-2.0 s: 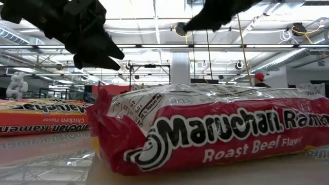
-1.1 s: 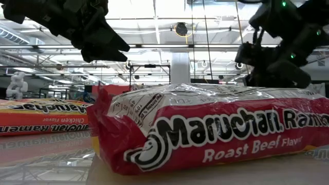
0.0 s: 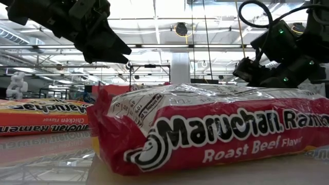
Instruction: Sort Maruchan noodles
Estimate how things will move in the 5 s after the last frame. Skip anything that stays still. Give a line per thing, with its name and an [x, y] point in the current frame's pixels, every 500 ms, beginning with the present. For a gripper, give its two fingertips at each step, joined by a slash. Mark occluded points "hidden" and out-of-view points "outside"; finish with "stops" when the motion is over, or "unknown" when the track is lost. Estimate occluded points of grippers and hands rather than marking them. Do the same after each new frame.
pinkish-red ramen packet: hidden [182, 90] [154, 57] [156, 53] [161, 71] [164, 82] hidden hidden hidden hidden hidden
robot's left gripper: [129, 61]/[131, 53] [121, 71]/[123, 63] [117, 68]/[117, 58] [112, 68]/[110, 59] [112, 71]/[109, 65] [118, 74]/[118, 71] [122, 75]/[122, 74] [133, 71]/[134, 68] [136, 71]/[138, 67] [137, 70]/[139, 64] [138, 68]/[140, 62]
robot's right gripper: [228, 121]/[227, 121] [201, 82]/[201, 82] [172, 41]/[172, 41] [169, 37]/[169, 37] [176, 52]/[176, 52] [173, 75]/[173, 75] [176, 86]/[177, 87] [178, 85]/[182, 86] [173, 69]/[177, 70] [167, 78]/[168, 78] [164, 97]/[164, 97]

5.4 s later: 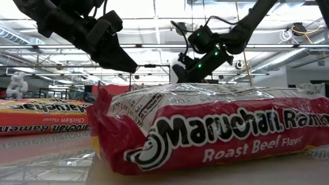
robot's left gripper: [136, 72]/[137, 68] [138, 68]/[141, 62] [132, 63]/[137, 57] [100, 68]/[108, 67] [84, 87]/[93, 90] [84, 98]/[87, 99] [93, 92]/[95, 93] [74, 96]/[77, 98] [94, 99]/[96, 100] [86, 97]/[88, 99] [105, 82]/[106, 82]
robot's right gripper: [174, 92]/[174, 92] [168, 78]/[168, 78] [171, 102]/[171, 102] [172, 94]/[172, 94] [171, 69]/[171, 69] stops

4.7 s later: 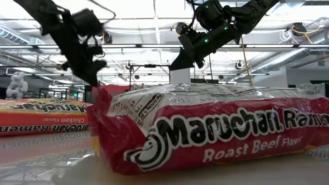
robot's left gripper: [96, 86]/[98, 87] [108, 90]/[108, 90] [111, 97]/[112, 98] [110, 89]/[110, 89] [105, 70]/[105, 71] [105, 66]/[105, 66] [103, 62]/[101, 61] [95, 62]/[93, 61] [89, 60]/[87, 59] [84, 61]/[80, 60] [85, 61]/[82, 60]
robot's right gripper: [171, 69]/[171, 69] [172, 70]/[172, 70] [171, 70]/[171, 70] [171, 71]/[171, 71] [165, 63]/[165, 63] [163, 55]/[163, 55] [166, 61]/[167, 62] [160, 98]/[168, 100] [157, 121]/[166, 121] [159, 122]/[160, 121] [165, 74]/[165, 74]

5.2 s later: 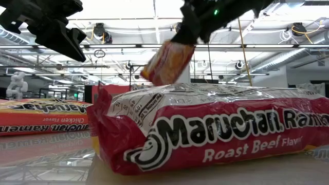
dark red and yellow ramen packet: [168, 64] [190, 50] [202, 60] [221, 78] [232, 89] [231, 90] [231, 91] [235, 92] [239, 93] [239, 93] hidden
robot's left gripper: [85, 61]/[82, 60] [90, 62]/[87, 62] [94, 65]/[93, 65] [95, 65]/[94, 64] [95, 64]/[94, 64] [96, 64]/[95, 63] [102, 58]/[101, 58] [114, 49]/[114, 48] [114, 49]/[114, 48] [112, 55]/[112, 54] [113, 65]/[113, 64]
robot's right gripper: [170, 45]/[170, 45] [192, 31]/[192, 31] [206, 43]/[206, 43] [224, 61]/[224, 61] [232, 75]/[232, 75] [231, 76]/[231, 76] [238, 78]/[238, 78] [247, 80]/[251, 79] [226, 56]/[231, 57] [218, 78]/[219, 78] [229, 97]/[229, 97]

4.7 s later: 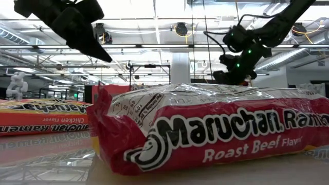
robot's left gripper: [112, 61]/[111, 60] [114, 65]/[113, 65] [114, 65]/[113, 65] [117, 63]/[116, 63] [114, 62]/[114, 60] [73, 76]/[71, 72] [40, 89]/[40, 85] [32, 122]/[30, 122] [41, 125]/[40, 128] [59, 122]/[59, 122] [92, 104]/[92, 104]
robot's right gripper: [224, 89]/[224, 89] [232, 98]/[232, 98] [228, 85]/[228, 85] [210, 57]/[211, 57] [205, 43]/[205, 43] [206, 44]/[206, 44] [209, 30]/[209, 30] [219, 24]/[219, 24] [220, 35]/[220, 35] [201, 18]/[201, 18] [192, 28]/[192, 28]

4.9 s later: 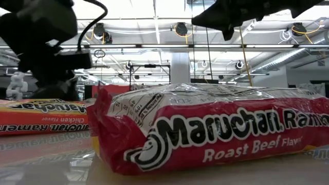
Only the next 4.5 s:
pink and white ramen packet: hidden [130, 92] [140, 88] [154, 83] [157, 82] [157, 82] [158, 81] [164, 69] [171, 57] [174, 57]
robot's left gripper: [83, 111]/[83, 111] [120, 79]/[119, 79] [133, 69]/[133, 69] [149, 64]/[148, 64] [150, 65]/[150, 65] [151, 64]/[151, 64] [150, 64]/[150, 65] [135, 56]/[139, 62] [109, 61]/[113, 64] [104, 61]/[107, 61]
robot's right gripper: [192, 22]/[192, 22] [186, 30]/[186, 32] [175, 58]/[178, 63] [169, 68]/[172, 73] [167, 67]/[170, 75] [161, 75]/[165, 80] [162, 75]/[164, 77] [166, 64]/[168, 66] [174, 50]/[177, 51] [178, 53]/[179, 52]

